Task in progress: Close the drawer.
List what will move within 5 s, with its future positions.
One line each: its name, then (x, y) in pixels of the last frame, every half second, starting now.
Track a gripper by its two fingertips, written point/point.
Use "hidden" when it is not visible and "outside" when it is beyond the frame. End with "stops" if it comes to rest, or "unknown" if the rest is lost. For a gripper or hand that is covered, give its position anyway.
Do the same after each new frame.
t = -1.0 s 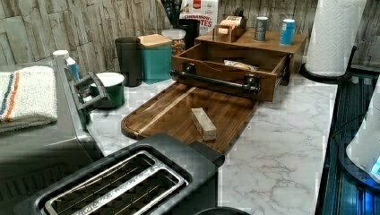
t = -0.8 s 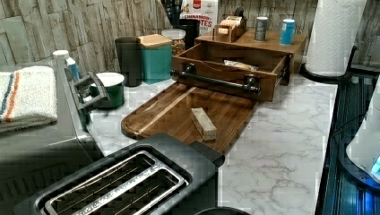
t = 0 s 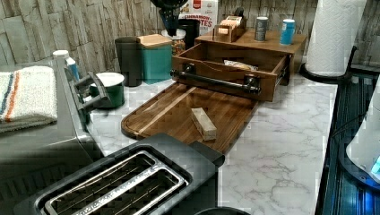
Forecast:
wooden drawer with black handle: (230, 69) (230, 69) (230, 69) (230, 69) (230, 69) (232, 68) (239, 62) (246, 56) stops
black robot gripper: (171, 36)/(175, 35) (182, 55)/(185, 53) (190, 79)/(194, 78) (198, 93)/(202, 92) (201, 95)/(205, 94) (201, 88)/(205, 87) (211, 81)/(215, 80) (220, 72)/(224, 71) (224, 69)/(228, 68) stops

